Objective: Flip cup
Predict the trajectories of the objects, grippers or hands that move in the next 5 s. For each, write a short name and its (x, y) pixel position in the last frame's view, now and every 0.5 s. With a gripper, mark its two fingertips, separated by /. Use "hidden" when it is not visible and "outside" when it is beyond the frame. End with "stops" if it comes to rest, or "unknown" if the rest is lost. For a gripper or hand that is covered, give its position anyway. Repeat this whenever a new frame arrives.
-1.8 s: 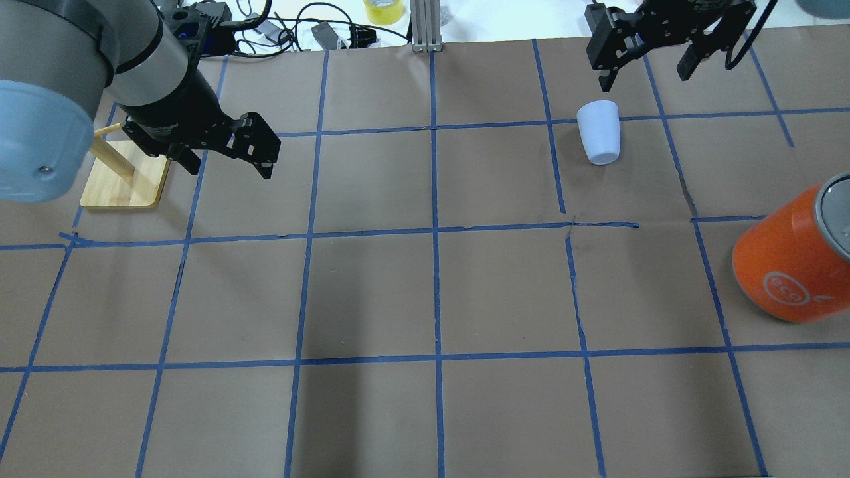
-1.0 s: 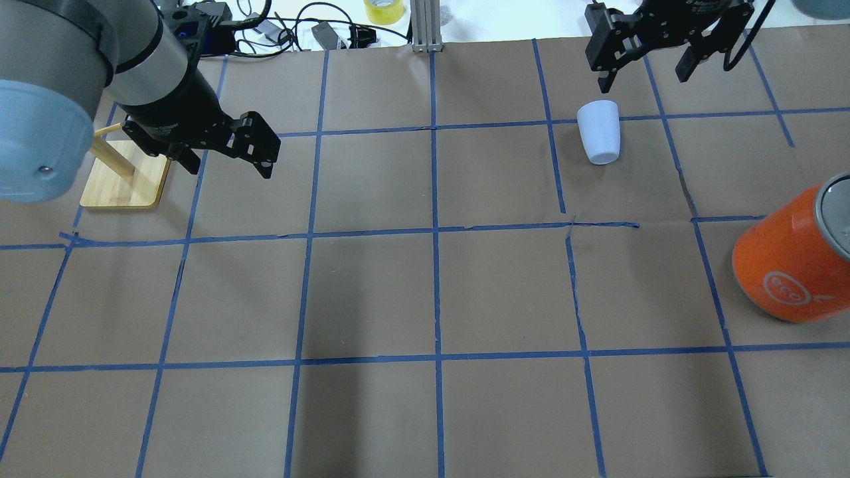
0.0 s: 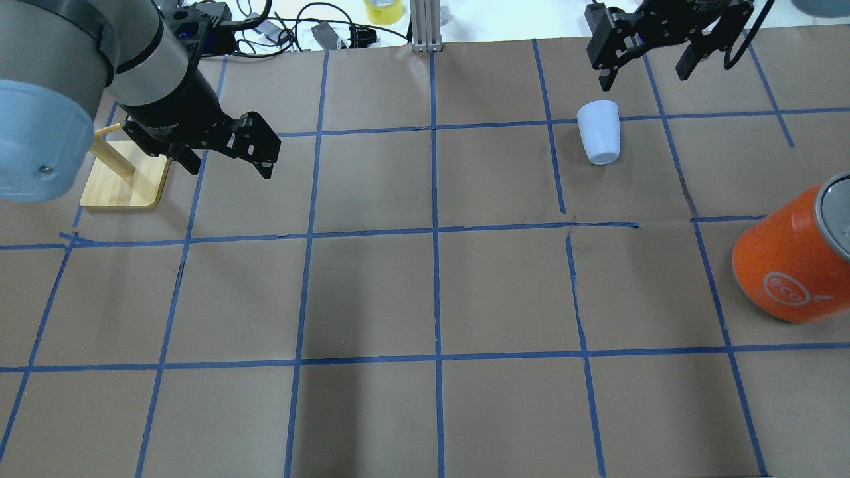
pale blue cup: (599, 131) (599, 131) (599, 131) (599, 131) (599, 131) (598, 131) (579, 121) (485, 130) (406, 167) (401, 186) (397, 202)
robot's right gripper: (606, 85)/(677, 75) (607, 83)/(678, 73) (608, 75)/(678, 66) (612, 89)/(670, 84) (586, 120)/(631, 117) (579, 137)/(620, 133) (562, 131)/(595, 123) (472, 148)/(490, 122) (406, 191)/(405, 157) (401, 217)/(392, 184) (405, 219)/(395, 186)

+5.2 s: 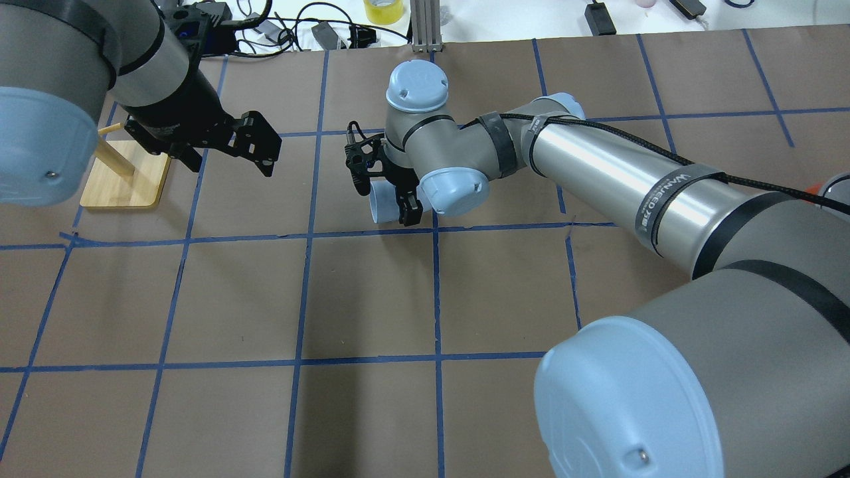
pale blue cup: (397, 202) (397, 206) (397, 206) (397, 206) (397, 206) (397, 206) (397, 206) (399, 201) (409, 188) (404, 163) (336, 152)
robot's left gripper: (202, 166)/(267, 170) (205, 167)/(270, 168) (250, 167)/(304, 154) (295, 165)/(335, 146) (334, 179)/(364, 152) (353, 192)/(378, 164) (366, 207)/(387, 178) (383, 192)/(397, 168) (392, 164)/(393, 163) (386, 138)/(387, 137) (343, 116)/(343, 115)
robot's right gripper: (407, 220)/(397, 183) (430, 193)/(420, 150) (534, 134)/(541, 82) (599, 110)/(643, 71) (601, 109)/(670, 101) (577, 111)/(651, 113) (565, 116)/(638, 117) (564, 116)/(637, 118) (563, 118)/(636, 119) (562, 122)/(635, 123) (564, 128)/(636, 129)

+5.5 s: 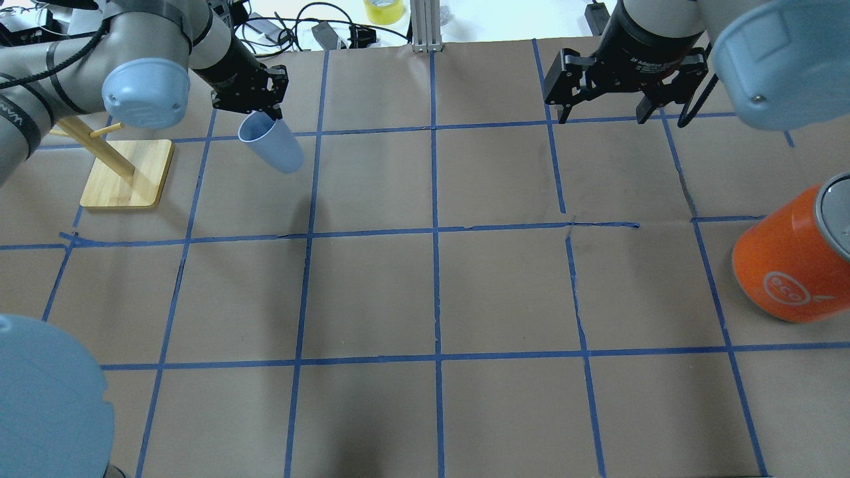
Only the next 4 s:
pale blue cup: (271, 142) (232, 150) (233, 149) (242, 149) stops
robot's left gripper: (278, 116)/(279, 115) (244, 130)/(245, 130) (246, 128)/(247, 128) (250, 127)/(254, 128) (239, 125)/(272, 125) (228, 129)/(274, 126) (221, 141)/(283, 140) (202, 144)/(272, 144) (191, 155)/(261, 153)

